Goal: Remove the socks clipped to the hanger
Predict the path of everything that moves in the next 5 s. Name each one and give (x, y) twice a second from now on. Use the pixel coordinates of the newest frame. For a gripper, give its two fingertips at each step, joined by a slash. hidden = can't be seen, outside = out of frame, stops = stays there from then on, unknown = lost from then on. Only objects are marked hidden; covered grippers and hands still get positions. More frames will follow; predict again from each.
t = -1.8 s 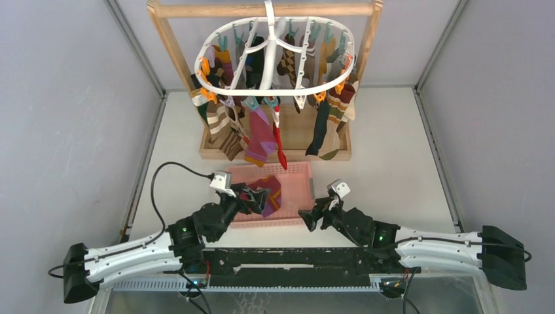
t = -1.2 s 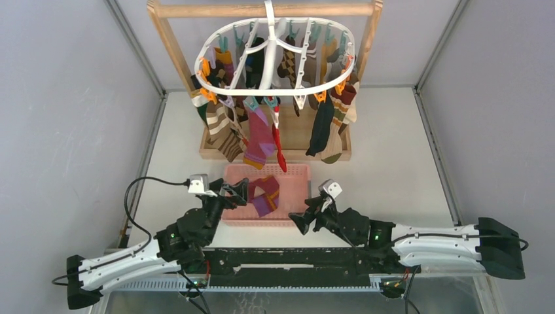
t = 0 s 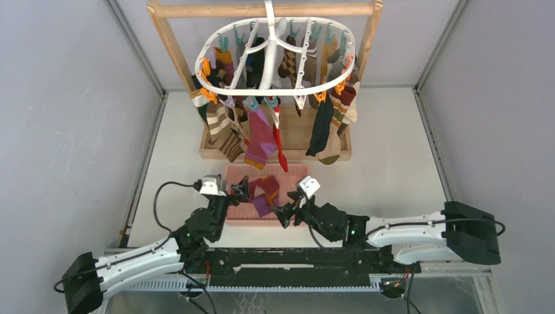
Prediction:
maroon and purple sock: (259, 138) (259, 138) (259, 138) (262, 137) (264, 137) (264, 138) (259, 140) (254, 142) (250, 141) stops
robot's left gripper: (221, 174)/(245, 175) (227, 166)/(251, 169) (232, 154)/(255, 160) (246, 149)/(267, 159) (259, 154)/(259, 154) (258, 150)/(258, 150) (247, 156)/(247, 156) (232, 159)/(232, 159) (230, 164)/(230, 164) stops
robot's right gripper: (271, 207)/(287, 194) (281, 207)/(296, 194) (283, 208)/(298, 195) (286, 206)/(301, 193) (287, 205)/(302, 193) (286, 206)/(301, 193) (278, 200)/(293, 186) (274, 190)/(289, 173) (274, 155)/(291, 138) (253, 136)/(268, 120) (239, 113)/(253, 102)

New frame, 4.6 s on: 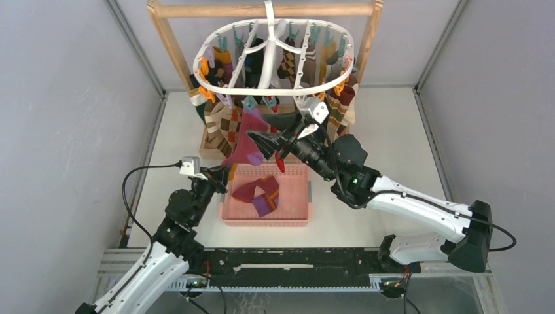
maroon and purple sock: (249, 141) (248, 142) (247, 142) (247, 142) (246, 141) (245, 140) (253, 171) (253, 175) (253, 177) (258, 180) (275, 186)
brown striped sock: (219, 131) (219, 131) (219, 131) (220, 130) (220, 129) (221, 128) (225, 132) stops
beige argyle sock: (230, 128) (229, 128) (229, 128) (230, 128) (231, 127) (232, 126) (238, 130) (245, 133) (251, 137) (253, 138) (245, 135)
red and white sock: (277, 139) (277, 139) (278, 135) (278, 136) (277, 134) (275, 133) (280, 140) (286, 136) (292, 130) (295, 129) (291, 135)
robot's left gripper: (229, 163)/(229, 163) (229, 164)/(229, 164) (229, 164)/(229, 164) (229, 164)/(229, 164) (229, 165)/(229, 165) (230, 165)/(230, 165) (230, 165)/(230, 165) (231, 165)/(231, 165) (234, 161)/(234, 161) (253, 166)/(253, 166) (271, 172)/(271, 172)
robot's right gripper: (248, 130)/(263, 114) (237, 112)/(252, 101) (240, 111)/(256, 101) (240, 106)/(257, 96) (240, 103)/(258, 93) (242, 98)/(255, 91) (250, 91)/(250, 91) (240, 102)/(259, 91) (275, 132)/(298, 121) (300, 154)/(322, 144) (312, 163)/(332, 154)

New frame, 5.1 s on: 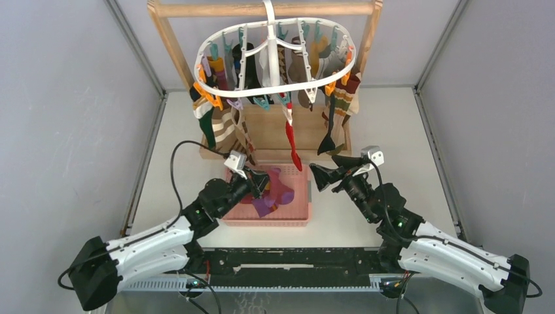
maroon and purple sock: (277, 186) (281, 188) (283, 189) (285, 190) (288, 190) stops
red and white sock: (290, 135) (279, 134) (281, 137) (278, 137) (280, 137) (278, 136) (283, 137) stops
robot's left gripper: (272, 172)/(272, 172) (275, 174)/(283, 177) (268, 171)/(288, 178) (262, 171)/(283, 179) (264, 177)/(286, 188) (271, 175)/(291, 188) (236, 169)/(255, 174) (226, 164)/(238, 164) (230, 157)/(242, 157) (238, 155)/(238, 155) (239, 152)/(239, 152)
robot's right gripper: (312, 163)/(332, 155) (310, 167)/(331, 159) (309, 168)/(330, 160) (307, 169)/(327, 161) stops

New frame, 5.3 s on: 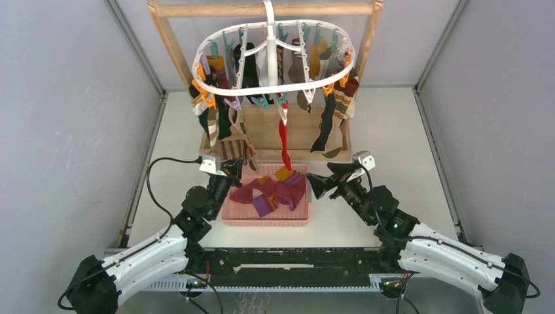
brown striped sock: (226, 141) (235, 141) (246, 137) (260, 131) (273, 125) (264, 131) (243, 142) (227, 149) stops
beige argyle sock: (243, 137) (251, 137) (261, 133) (275, 124) (284, 118) (275, 125) (259, 133) (249, 133) (244, 130) (237, 129) (238, 131)
red and white sock: (284, 136) (288, 135) (292, 133) (298, 130) (306, 122) (303, 125) (298, 129) (293, 130) (287, 130) stops
robot's left gripper: (242, 155)/(242, 155) (255, 167)/(255, 167) (272, 156)/(272, 156) (297, 143)/(297, 143) (311, 133)/(311, 133) (296, 148)/(296, 148) (265, 162)/(265, 162) (240, 165)/(240, 165) stops
robot's right gripper: (308, 173)/(328, 163) (310, 175)/(330, 164) (317, 175)/(336, 165) (333, 174)/(352, 166) (334, 175)/(354, 168) (333, 174)/(353, 167) (313, 172)/(331, 163) (283, 169)/(298, 156) (235, 160)/(248, 143) (207, 150)/(224, 133) (206, 135)/(225, 123)

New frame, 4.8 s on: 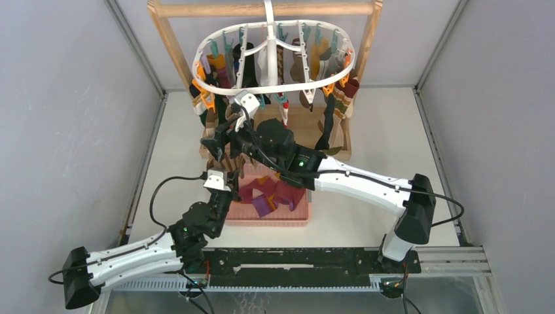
brown striped sock: (222, 150) (226, 150) (235, 147) (265, 137) (287, 138) (301, 137) (310, 134) (315, 133) (306, 135) (289, 140) (280, 144)
beige argyle sock: (237, 130) (239, 133) (244, 133) (267, 130) (286, 130) (300, 131) (313, 132) (319, 128) (309, 127) (306, 124) (300, 127)
red and white sock: (284, 130) (288, 130) (291, 129) (298, 129) (320, 115) (326, 104) (331, 99) (333, 93) (330, 95) (329, 101) (325, 104)
robot's left gripper: (238, 168)/(238, 168) (239, 169)/(239, 169) (243, 169)/(243, 169) (258, 162)/(258, 162) (273, 159)/(273, 159) (284, 158)/(284, 158) (292, 156)/(292, 156) (295, 154)/(295, 154) (290, 155)/(290, 155) (275, 160)/(275, 160) (270, 161)/(270, 161)
robot's right gripper: (203, 139)/(222, 125) (205, 133)/(222, 123) (230, 135)/(233, 133) (266, 119)/(268, 118) (292, 119)/(294, 118) (310, 118)/(312, 117) (321, 115)/(323, 114) (326, 110)/(327, 110) (311, 123)/(315, 122) (299, 135)/(310, 130) (296, 143)/(309, 135)

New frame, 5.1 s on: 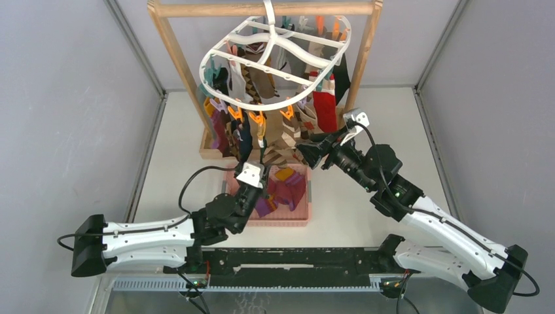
brown striped sock: (278, 145) (276, 147) (275, 147) (275, 147) (275, 150) (275, 158) (275, 166) (276, 172) (284, 177) (296, 182) (297, 188)
beige argyle sock: (299, 128) (298, 128) (298, 128) (298, 129) (299, 129) (301, 130) (303, 130) (306, 127) (310, 123) (314, 123) (310, 127)
red and white sock: (324, 104) (325, 104) (325, 104) (325, 104) (326, 104) (326, 104) (327, 104) (327, 103) (329, 99) stops
robot's left gripper: (270, 162)/(270, 162) (270, 165)/(270, 165) (268, 166)/(268, 166) (268, 167)/(268, 167) (267, 167)/(267, 167) (266, 167)/(266, 167) (266, 168)/(266, 168) (267, 169)/(267, 169) (277, 177)/(277, 177) (277, 182)/(293, 190) (272, 185)/(293, 196)
robot's right gripper: (296, 144)/(309, 136) (288, 147)/(303, 136) (283, 131)/(300, 119) (279, 124)/(297, 112) (273, 116)/(290, 106) (277, 111)/(287, 105) (279, 108)/(284, 105) (281, 123)/(298, 113) (302, 153)/(318, 145) (305, 161)/(320, 153) (303, 163)/(319, 155)

